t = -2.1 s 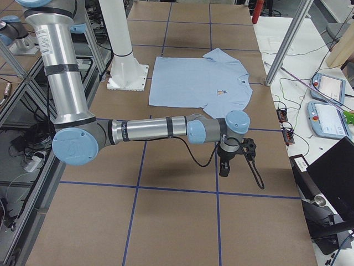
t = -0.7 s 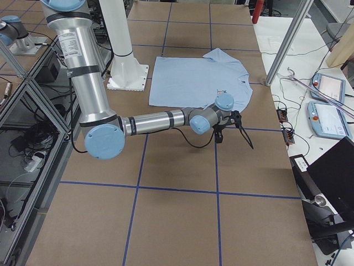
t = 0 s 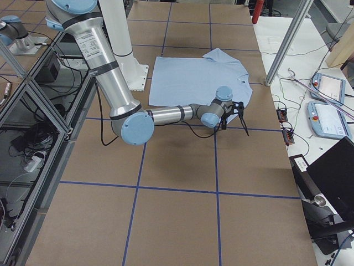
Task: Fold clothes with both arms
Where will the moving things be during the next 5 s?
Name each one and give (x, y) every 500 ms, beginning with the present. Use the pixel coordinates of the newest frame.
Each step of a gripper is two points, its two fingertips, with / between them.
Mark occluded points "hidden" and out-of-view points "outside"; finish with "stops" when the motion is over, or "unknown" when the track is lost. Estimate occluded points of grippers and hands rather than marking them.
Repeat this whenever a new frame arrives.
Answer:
robot's left gripper: outside outside outside outside outside outside (213, 4)/(210, 6) (217, 29)/(217, 30) (226, 37)/(227, 40) (224, 41)/(224, 45) (220, 44)/(221, 48)
robot's right gripper: (225, 115)/(224, 128) (226, 118)/(226, 129) (225, 121)/(225, 129) (224, 123)/(224, 123) (225, 96)/(225, 96) (228, 85)/(228, 85) (227, 76)/(226, 82) (230, 73)/(227, 86) (233, 81)/(230, 94) (233, 88)/(230, 102) (231, 89)/(228, 103)

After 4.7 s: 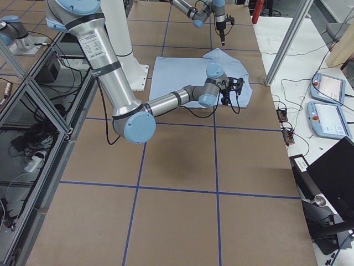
robot's left gripper: (222, 42)/(223, 46) (219, 46)/(220, 50) (218, 47)/(218, 51) (217, 48)/(218, 52) (217, 49)/(217, 52) (218, 51)/(218, 52) (219, 52)/(219, 52) (218, 64)/(218, 64) (219, 70)/(219, 70) (211, 63)/(213, 65) (201, 53)/(202, 53)
robot's right gripper: (232, 89)/(229, 103) (231, 90)/(228, 103) (231, 91)/(227, 104) (230, 91)/(227, 104) (230, 91)/(227, 104) (230, 91)/(227, 104) (230, 92)/(227, 106) (232, 101)/(229, 115) (232, 101)/(229, 116) (222, 90)/(218, 104) (193, 79)/(187, 90)

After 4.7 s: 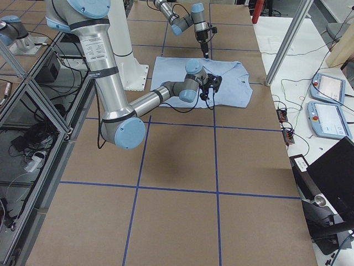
robot's left gripper: (206, 58)/(208, 59) (199, 51)/(200, 51) (198, 49)/(199, 49) (198, 49)/(199, 49) (198, 49)/(199, 49) (198, 49)/(199, 49) (186, 52)/(187, 52) (167, 53)/(169, 56) (161, 54)/(164, 59) (160, 55)/(162, 60) (157, 56)/(159, 60)
robot's right gripper: (213, 86)/(209, 99) (180, 77)/(173, 88) (159, 91)/(151, 100) (154, 99)/(147, 107) (153, 102)/(147, 107) (151, 104)/(151, 104) (151, 101)/(151, 101) stops

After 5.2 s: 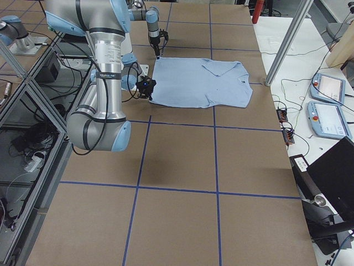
light blue T-shirt: (200, 83) (200, 83) (200, 83) (199, 82) (199, 82) (205, 82) (212, 83) (216, 83) (218, 83) stops
robot's left gripper: (157, 57)/(159, 60) (157, 57)/(158, 60) (158, 59)/(158, 59) (155, 56)/(155, 56) (153, 51)/(153, 52) (174, 46)/(174, 46) (199, 42)/(199, 42) (212, 44)/(212, 44) (222, 46)/(222, 46) (229, 50)/(229, 50) (231, 51)/(231, 52)
robot's right gripper: (151, 100)/(151, 100) (151, 100)/(151, 100) (151, 100)/(151, 100) (151, 98)/(151, 98) (151, 93)/(151, 93) (175, 89)/(175, 89) (206, 92)/(206, 92) (226, 95)/(226, 96) (235, 96)/(235, 96) (239, 102)/(239, 102) (239, 105)/(239, 105)

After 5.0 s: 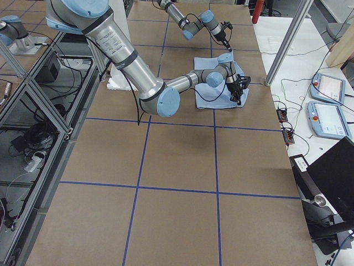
light blue T-shirt: (220, 84) (220, 84) (220, 84) (220, 84) (220, 84) (220, 84) (220, 84) (220, 84) (210, 86) (192, 91) (175, 95)
robot's left gripper: (231, 51)/(231, 51) (232, 53)/(232, 53) (232, 52)/(233, 53) (234, 51)/(234, 52) (233, 51)/(234, 52) (233, 51)/(234, 52) (233, 51)/(234, 52) (233, 51)/(234, 52) (233, 51)/(234, 52) (228, 52)/(229, 53) (217, 51)/(217, 52)
robot's right gripper: (240, 105)/(239, 105) (239, 105)/(239, 105) (236, 100)/(235, 103) (219, 100)/(215, 106) (202, 102)/(197, 109) (200, 103)/(195, 110) (201, 106)/(196, 111) (200, 106)/(199, 107) (197, 103)/(197, 103) (163, 99)/(162, 100) (135, 94)/(135, 94)

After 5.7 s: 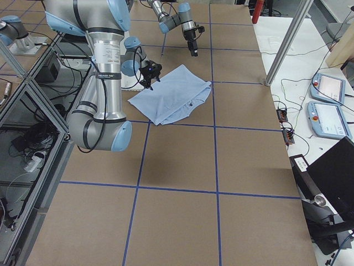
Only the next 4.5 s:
light blue T-shirt: (172, 96) (172, 96) (172, 96) (172, 96) (184, 86) (198, 79) (211, 75) stops
robot's left gripper: (193, 57)/(196, 57) (183, 62)/(187, 65) (181, 65)/(184, 69) (183, 67)/(184, 69) (195, 61)/(195, 61) (225, 54)/(225, 54) (242, 57)/(242, 57) (237, 52)/(239, 54) (232, 52)/(234, 53) (232, 52)/(234, 53)
robot's right gripper: (159, 82)/(153, 90) (182, 81)/(175, 92) (188, 87)/(181, 97) (188, 88)/(181, 98) (193, 88)/(186, 98) (204, 89)/(198, 100) (208, 85)/(202, 96) (203, 76)/(199, 87) (187, 74)/(186, 83) (180, 75)/(183, 83)

